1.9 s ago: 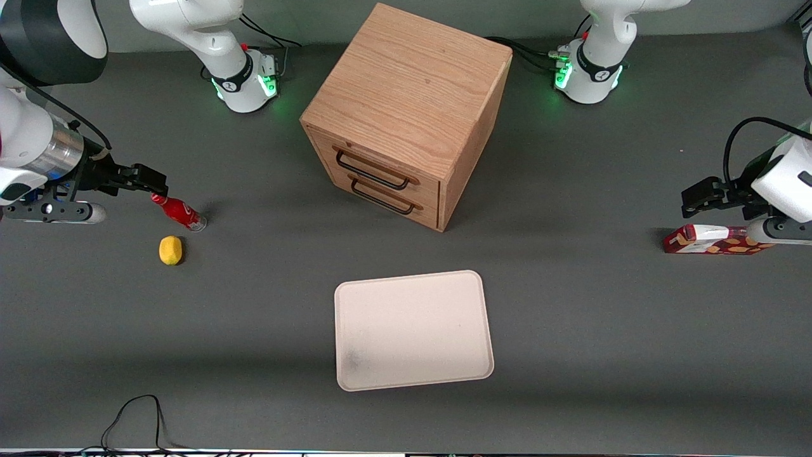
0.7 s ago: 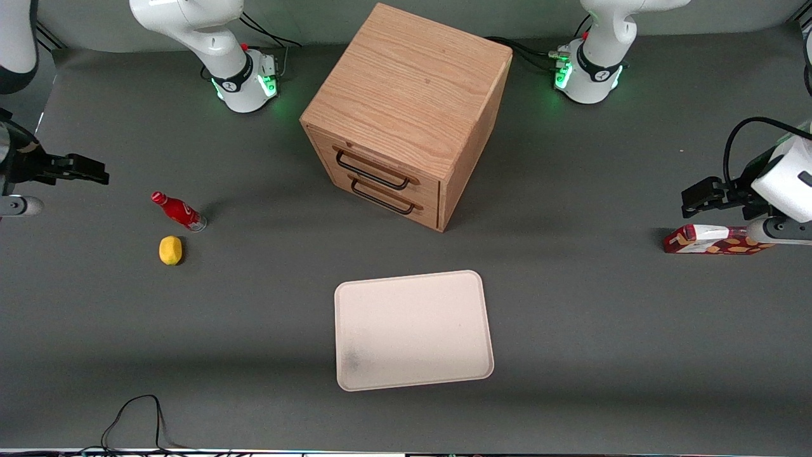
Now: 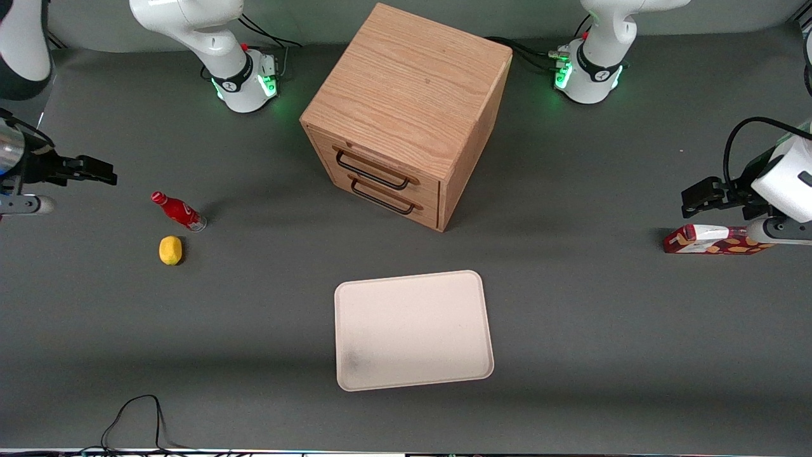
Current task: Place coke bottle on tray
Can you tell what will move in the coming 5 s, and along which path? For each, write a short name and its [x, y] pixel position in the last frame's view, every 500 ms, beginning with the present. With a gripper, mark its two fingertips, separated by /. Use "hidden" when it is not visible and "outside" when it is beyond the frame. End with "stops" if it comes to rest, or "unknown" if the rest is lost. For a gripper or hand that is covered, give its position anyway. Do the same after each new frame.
red coke bottle: [181, 213] [181, 213] [181, 213] [181, 213] [181, 213] [182, 213] [183, 213] [163, 211] [136, 214] [155, 248] [191, 286]
gripper: [70, 182]/[115, 181] [115, 202]/[154, 201] [136, 206]/[172, 205] [142, 205]/[176, 203] [146, 203]/[179, 201] [154, 204]/[179, 202] [162, 204]/[174, 203] [148, 204]/[160, 203] [95, 202]/[110, 201] [84, 235]/[100, 234] [174, 283]/[188, 284]

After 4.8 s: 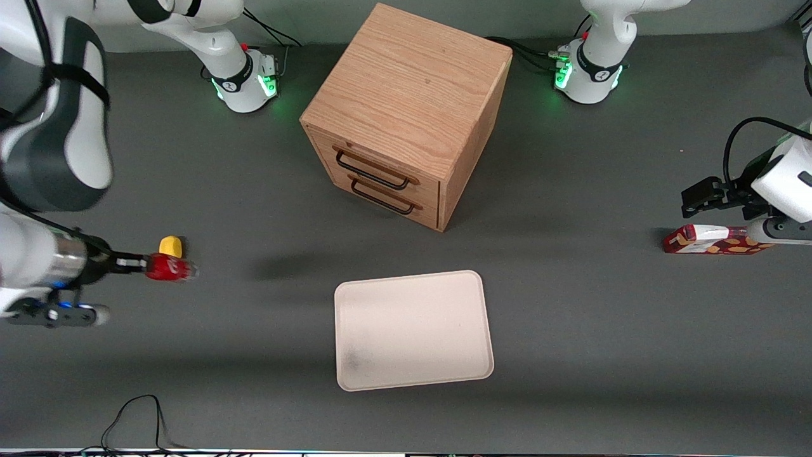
red coke bottle: [166, 268] [229, 315] [279, 346] [304, 348] [330, 351] [346, 348] [351, 342] stops
gripper: [133, 264]/[148, 264] [217, 314]/[230, 317] [262, 343]/[274, 348] [302, 341]/[314, 345] [318, 340]/[330, 344] [325, 340]/[338, 344] [317, 337]/[351, 346] [311, 331]/[348, 341] [294, 310]/[333, 320] [236, 276]/[278, 283] [147, 219]/[189, 218]

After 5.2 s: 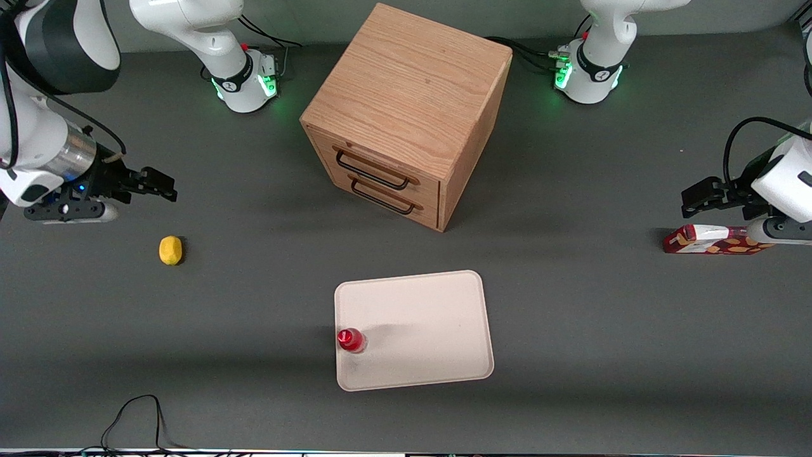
gripper: [133, 200]/[175, 199] [122, 185]/[164, 183] stops

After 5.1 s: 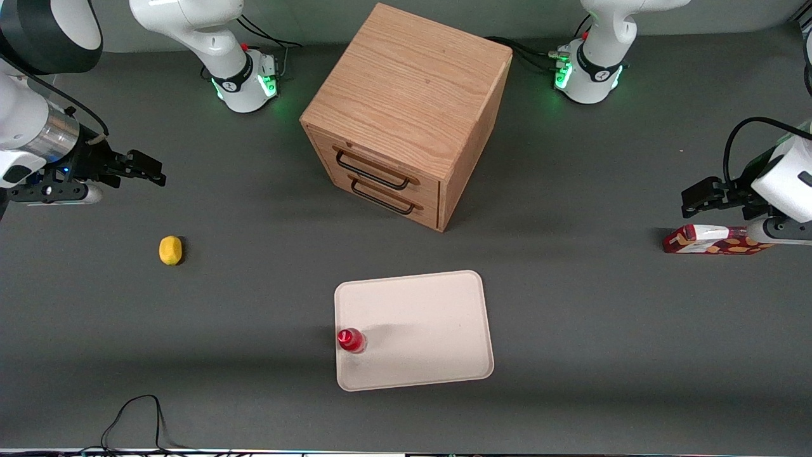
gripper: [121, 184]/[163, 182] [121, 184]/[163, 182] [119, 184]/[161, 182] [119, 184]/[161, 182] [107, 186]/[149, 185] [91, 190]/[133, 190] [90, 192]/[132, 193] [116, 227]/[162, 225] [231, 305]/[271, 312] [297, 335]/[336, 341] [320, 337]/[358, 342]

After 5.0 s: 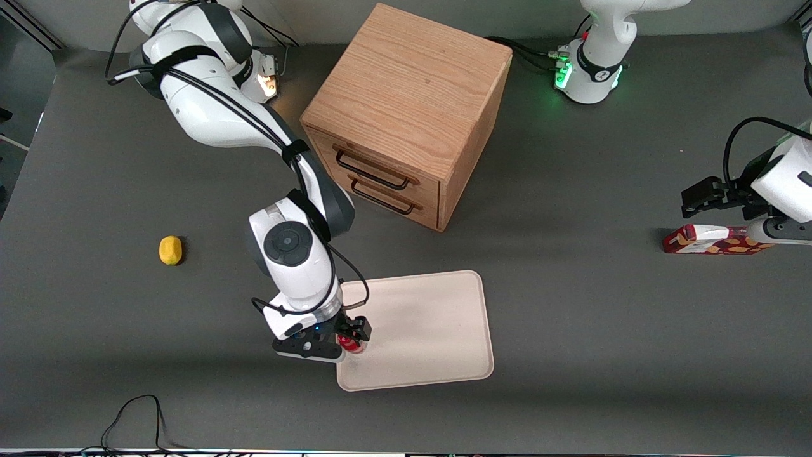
red coke bottle: [351, 340] [353, 340] [350, 333] [318, 298] [253, 270] [224, 268] [218, 256] [219, 255] [219, 254] [215, 256] [204, 267]
gripper: [320, 338]/[358, 343] [336, 342]/[360, 345] [341, 343]/[354, 346] [318, 307]/[332, 310] [222, 281]/[237, 283] [197, 274]/[211, 274] [192, 259]/[205, 259] [193, 254]/[205, 255] [192, 256]/[204, 257] [191, 256]/[203, 257] [170, 261]/[182, 262]

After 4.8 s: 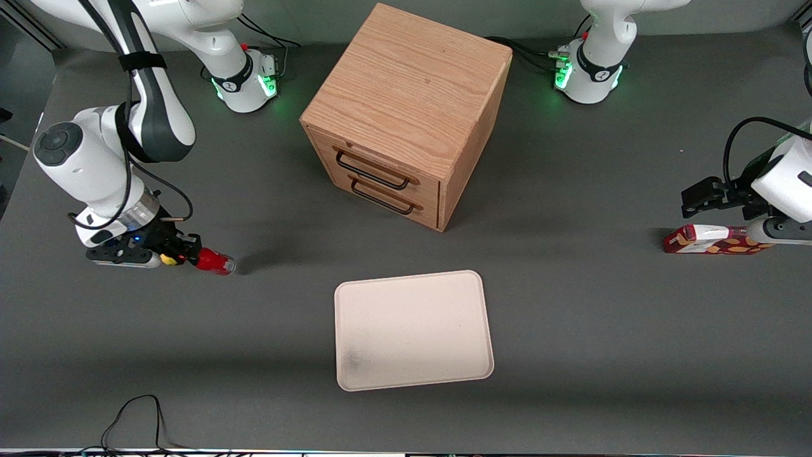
red coke bottle: [211, 260] [193, 277] [183, 304] [191, 323] [209, 315] [230, 295] [234, 275] [235, 268] stops
gripper: [184, 261]/[196, 262] [153, 268]/[165, 269] [151, 306]/[162, 307] [151, 325]/[163, 327] [199, 319]/[209, 320] [206, 298]/[216, 300] [206, 272]/[216, 273] [205, 266]/[221, 267] [194, 251]/[226, 251] [131, 208]/[167, 206] [95, 193]/[136, 192]

